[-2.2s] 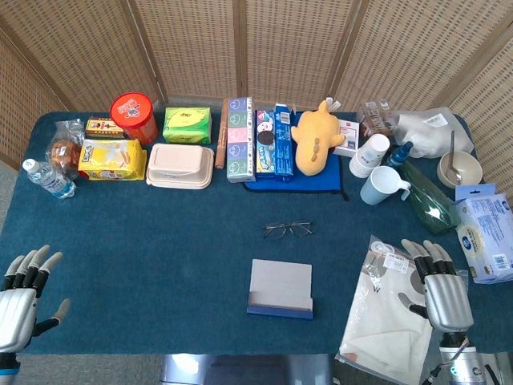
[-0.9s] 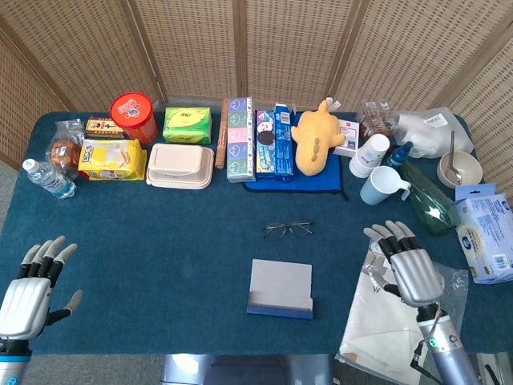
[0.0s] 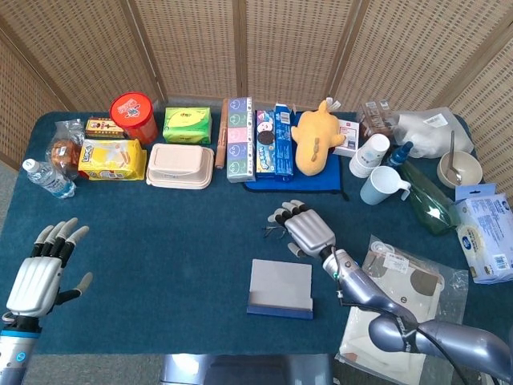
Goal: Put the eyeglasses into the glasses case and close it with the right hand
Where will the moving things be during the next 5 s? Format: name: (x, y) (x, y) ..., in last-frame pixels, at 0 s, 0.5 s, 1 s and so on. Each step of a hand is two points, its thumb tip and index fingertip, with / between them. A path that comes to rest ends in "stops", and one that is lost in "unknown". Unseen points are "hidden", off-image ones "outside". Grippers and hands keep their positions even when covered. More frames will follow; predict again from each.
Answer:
thin-framed eyeglasses: (289, 229) (289, 229) (289, 229) (288, 229) (285, 231) (283, 242) (282, 257) (283, 264) stops
left robot hand: (90, 274)/(87, 229) (87, 272)/(84, 226) (85, 272)/(82, 225) (83, 270)/(79, 225) (79, 270)/(74, 224) (78, 270)/(74, 223) (81, 269)/(76, 222) (81, 269)/(76, 222) (76, 271)/(69, 224) stops
right robot hand: (289, 245)/(269, 219) (285, 236)/(269, 216) (290, 232)/(280, 220) (291, 230)/(283, 224) (287, 229)/(281, 226) (283, 238)/(278, 235) (285, 252)/(280, 248) (289, 257)/(281, 250) (286, 256)/(272, 244) (284, 258)/(271, 249) (283, 259)/(271, 252)

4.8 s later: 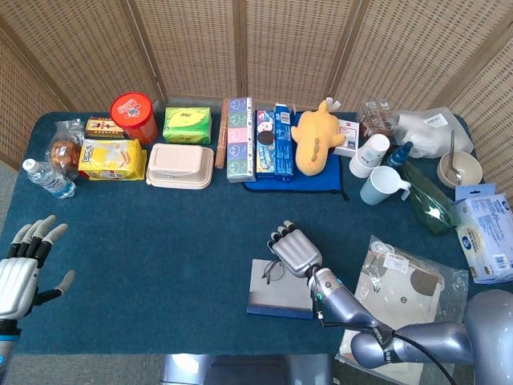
thin-framed eyeglasses: (283, 264) (283, 264) (277, 261) (275, 261) (276, 257) (285, 265) (292, 278) stops
right robot hand: (284, 259)/(272, 251) (281, 259)/(270, 253) (276, 258)/(266, 253) (275, 257)/(265, 253) (277, 255)/(268, 252) (287, 264)/(278, 260) (293, 277)/(285, 269) (291, 274)/(277, 258) (314, 252)/(301, 234) (319, 260)/(305, 242) (307, 271)/(292, 253)

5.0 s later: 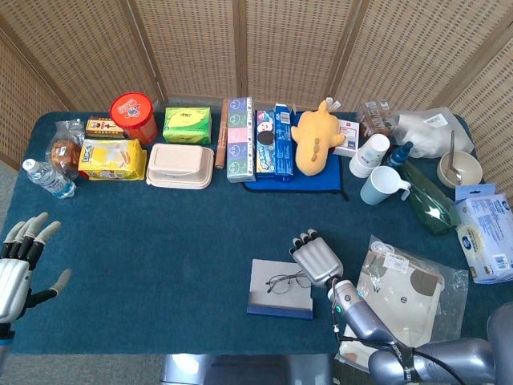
thin-framed eyeglasses: (292, 282) (292, 282) (292, 282) (288, 281) (284, 281) (282, 281) (283, 287) (281, 293) (282, 297) (285, 306) (285, 306)
left robot hand: (69, 270)/(59, 223) (67, 271)/(57, 223) (67, 271)/(56, 223) (65, 272)/(53, 224) (63, 273)/(51, 224) (59, 274)/(45, 226) stops
right robot hand: (307, 271)/(292, 253) (304, 273)/(289, 256) (313, 263)/(298, 243) (304, 263)/(288, 245) (293, 260)/(276, 243) (277, 260)/(260, 244) (277, 273)/(260, 257) (274, 279)/(257, 263) (273, 283)/(255, 267) (271, 290)/(252, 274) (271, 288)/(252, 272)

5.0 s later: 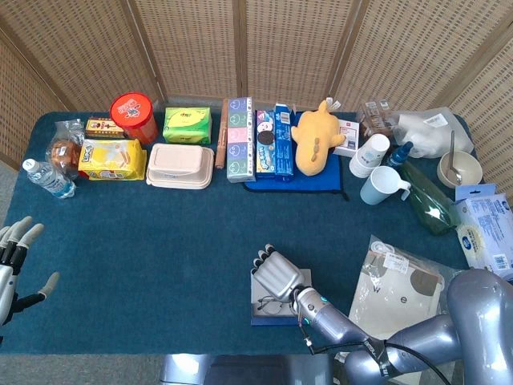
thin-framed eyeglasses: (285, 306) (285, 306) (285, 306) (287, 306) (288, 304) (284, 289) (281, 274) (281, 269) (286, 264) (293, 260) (302, 258)
blue and grey glasses case: (282, 297) (282, 297) (282, 297) (282, 297) (283, 296) (284, 281) (286, 270) (288, 265) (296, 261) (301, 260) (309, 264)
left robot hand: (57, 274)/(42, 225) (54, 271)/(38, 224) (52, 271)/(34, 222) (48, 272)/(29, 223) (44, 274)/(23, 225) (43, 274)/(22, 225) (43, 274)/(22, 225) (43, 275)/(22, 225) (46, 274)/(26, 225) (49, 275)/(29, 225) (52, 275)/(32, 226)
right robot hand: (271, 288)/(252, 272) (269, 295)/(246, 278) (265, 307)/(235, 287) (266, 316)/(229, 298) (266, 317)/(225, 299) (261, 295)/(218, 274) (255, 272)/(213, 246) (252, 256)/(210, 227) (268, 235)/(231, 199) (283, 230)/(250, 189) (300, 229)/(272, 187)

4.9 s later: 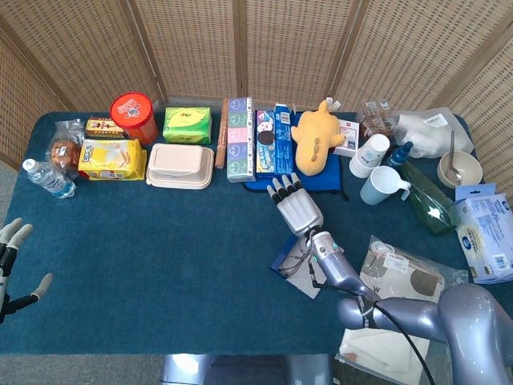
thin-framed eyeglasses: (301, 257) (307, 258) (309, 259) (309, 259) (309, 259) (308, 262) (307, 274) (301, 286) (301, 286) (302, 288) (303, 300)
blue and grey glasses case: (308, 263) (313, 267) (313, 269) (313, 269) (313, 269) (313, 272) (312, 284) (305, 297) (305, 297) (305, 300) (308, 311)
left robot hand: (51, 275)/(31, 226) (55, 274)/(37, 225) (60, 274)/(42, 225) (60, 278)/(42, 228) (62, 278)/(45, 229) (64, 278)/(49, 229) (67, 278)/(51, 229) (67, 279)/(51, 230) stops
right robot hand: (297, 229)/(268, 187) (312, 232)/(289, 188) (313, 240)/(291, 197) (288, 249)/(289, 209) (291, 249)/(298, 218) (307, 263)/(316, 234) (310, 280)/(320, 250) (304, 295)/(312, 261) (294, 297)/(294, 252) (294, 305)/(297, 265) (295, 320)/(297, 280)

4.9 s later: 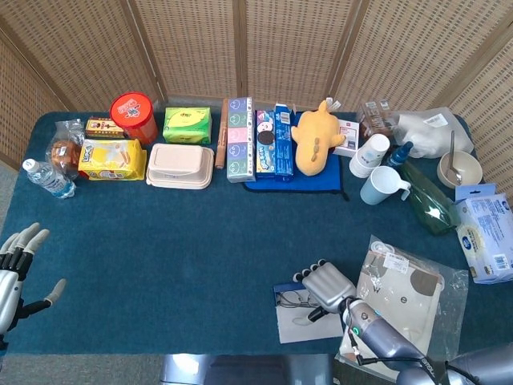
thin-framed eyeglasses: (303, 300) (303, 301) (302, 306) (299, 314) stops
blue and grey glasses case: (308, 311) (308, 313) (307, 318) (304, 326) stops
left robot hand: (64, 281)/(47, 231) (66, 280)/(50, 231) (67, 280)/(51, 231) (65, 281)/(49, 232) (62, 282)/(45, 233) (61, 283)/(44, 233) stops
right robot hand: (294, 321)/(296, 280) (300, 318)/(304, 278) (303, 323)/(308, 282) (299, 334)/(303, 292) (295, 334)/(290, 284) (294, 330)/(277, 273) (295, 328)/(272, 276) (295, 325)/(270, 272) (303, 324)/(277, 273) (305, 317)/(277, 269) (301, 327)/(275, 274)

